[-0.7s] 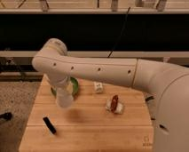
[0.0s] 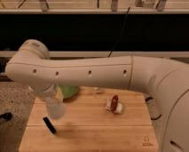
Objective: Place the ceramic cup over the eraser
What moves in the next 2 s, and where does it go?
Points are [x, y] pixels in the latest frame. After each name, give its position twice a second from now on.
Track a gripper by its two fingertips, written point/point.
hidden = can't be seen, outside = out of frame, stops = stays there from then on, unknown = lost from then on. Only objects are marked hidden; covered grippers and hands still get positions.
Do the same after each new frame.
white ceramic cup: [55, 108] [51, 112] [47, 117] [49, 122] [50, 125]
robot's right gripper: [55, 102]/[53, 102] [45, 111]/[43, 111] [41, 113]/[39, 113] [48, 116]/[41, 117] [57, 120]/[36, 121]

